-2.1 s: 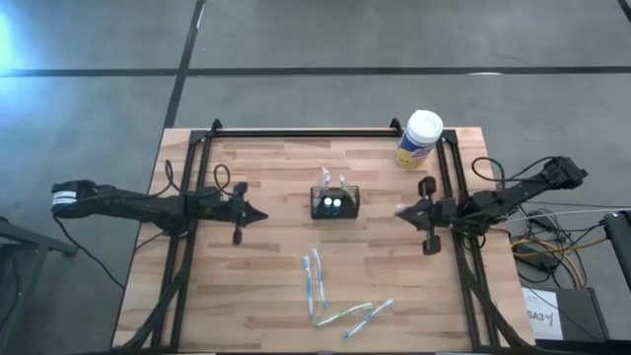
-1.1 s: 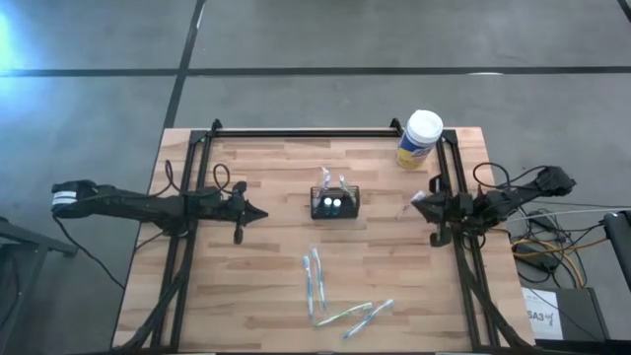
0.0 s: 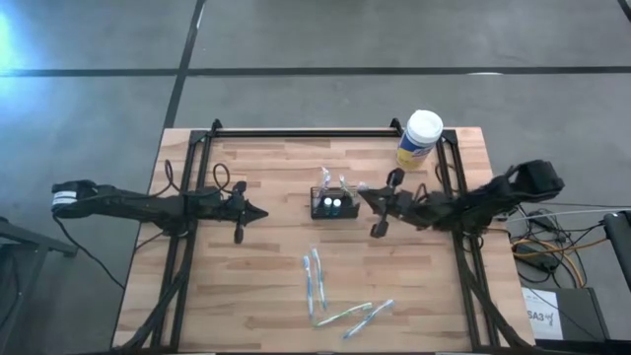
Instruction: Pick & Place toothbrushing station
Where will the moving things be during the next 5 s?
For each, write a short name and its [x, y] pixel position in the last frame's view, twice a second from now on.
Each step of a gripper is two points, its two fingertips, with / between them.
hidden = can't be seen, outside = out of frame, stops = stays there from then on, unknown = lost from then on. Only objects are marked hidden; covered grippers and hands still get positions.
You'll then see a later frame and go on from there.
robot's left gripper: [268, 213]/[268, 214] [268, 213]/[268, 214] [268, 213]/[268, 214] [268, 214]/[268, 214] [268, 214]/[268, 214] [268, 214]/[268, 214] [268, 215]/[268, 216] [270, 239]/[270, 240] [292, 259]/[292, 259] [303, 272]/[308, 278] [303, 265]/[313, 274]
robot's right gripper: [358, 190]/[358, 190] [349, 192]/[349, 192] [344, 196]/[344, 196] [342, 198]/[342, 197] [343, 199]/[346, 194] [372, 187]/[375, 180] [385, 190]/[386, 190] [389, 197]/[389, 197] [398, 204]/[398, 204] stops

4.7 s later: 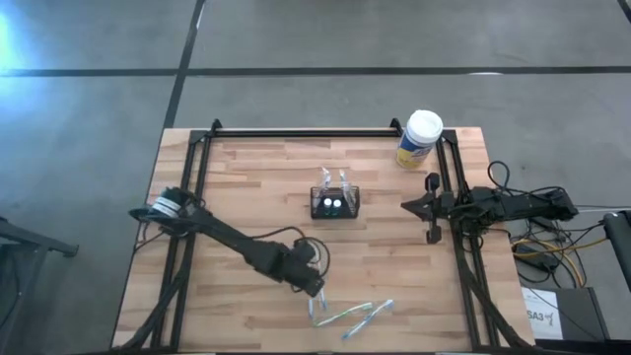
blue wrapped toothbrush: [309, 286] [307, 284] [284, 269] [310, 236] [315, 206] [319, 189] [323, 189] stops
robot's left gripper: [305, 268]/[315, 277] [299, 264]/[308, 273] [299, 264]/[299, 264] [319, 232]/[319, 232] [313, 188]/[313, 188] [322, 182]/[322, 183] [326, 184]/[326, 184] [329, 190]/[329, 190] [329, 191]/[330, 192] [324, 187]/[328, 198] [310, 184]/[313, 200]

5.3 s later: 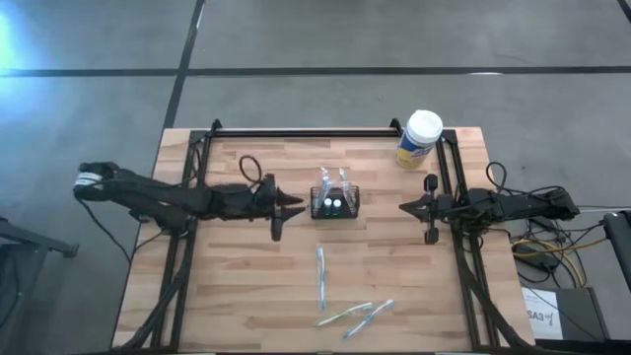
blue wrapped toothbrush: [321, 278] [321, 278] [321, 278] [321, 278] [319, 277] [312, 274] [306, 271] [305, 270] [302, 267] [300, 253] [310, 218]
robot's left gripper: [303, 200]/[305, 208] [314, 241]/[314, 241] [318, 258]/[322, 264] [320, 263]/[328, 277] [320, 256]/[328, 269] [320, 253]/[324, 266] [314, 249]/[320, 262] [305, 242]/[315, 253] [303, 248]/[313, 258] [313, 251]/[314, 252] [316, 209]/[316, 211]

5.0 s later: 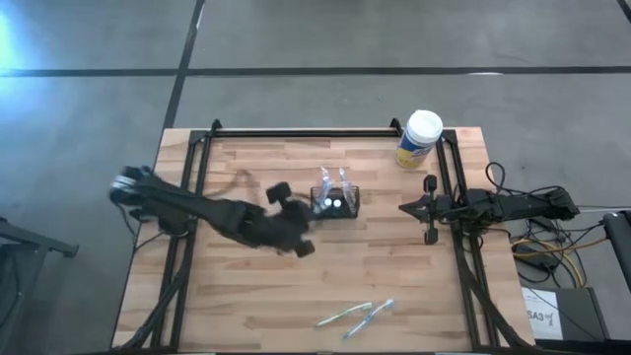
blue wrapped toothbrush: [310, 218] [294, 189] [316, 191] [322, 193] stops
robot's left gripper: [316, 209]/[316, 211] [296, 185]/[296, 186] [320, 186]/[320, 187] [325, 186]/[325, 187] [325, 185]/[325, 186] [325, 187]/[325, 188] [325, 191]/[325, 193] [323, 192]/[327, 198] [320, 191]/[326, 205] [296, 206]/[298, 215] [277, 218]/[277, 218]

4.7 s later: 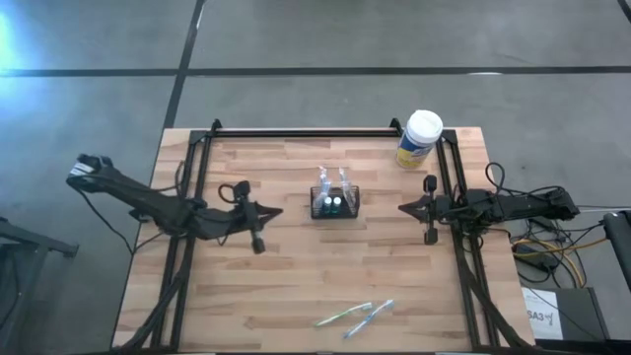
robot's left gripper: [283, 209]/[283, 209] [277, 221]/[277, 221] [267, 212]/[267, 212] [256, 201]/[256, 201] [257, 204]/[258, 204] [259, 206]/[259, 207] [259, 206]/[259, 207] [260, 210]/[260, 211] stops
robot's right gripper: [398, 208]/[398, 208] [398, 208]/[398, 208] [398, 209]/[398, 209] [398, 207]/[398, 207] [397, 209]/[397, 209] [397, 206]/[397, 205] [396, 214]/[396, 214] [392, 258]/[392, 258] [387, 302]/[385, 295] [387, 308]/[384, 294] [388, 311]/[385, 299]

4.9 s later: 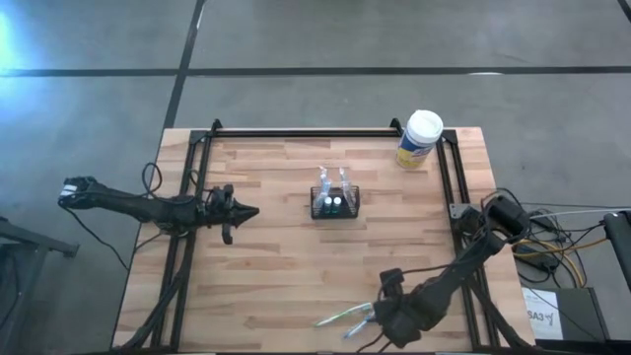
blue wrapped toothbrush: [368, 319] [368, 319] [371, 306] [376, 291] [367, 279] [355, 268] [343, 257] [336, 254] [330, 254] [329, 251] [326, 249]
robot's left gripper: [260, 212]/[260, 213] [260, 212]/[260, 213] [260, 212]/[260, 213] [260, 212]/[260, 213] [267, 217]/[266, 225] [297, 234]/[293, 248] [328, 241]/[326, 256] [340, 239]/[338, 254] [340, 242]/[337, 256] [339, 246]/[339, 249] [336, 246]/[336, 248]
robot's right gripper: [388, 311]/[385, 298] [389, 313]/[386, 302] [390, 308]/[389, 303] [399, 288]/[399, 287] [389, 264]/[389, 264] [372, 240]/[372, 239] [360, 233]/[360, 233] [353, 237]/[352, 237] [347, 234]/[347, 234] stops

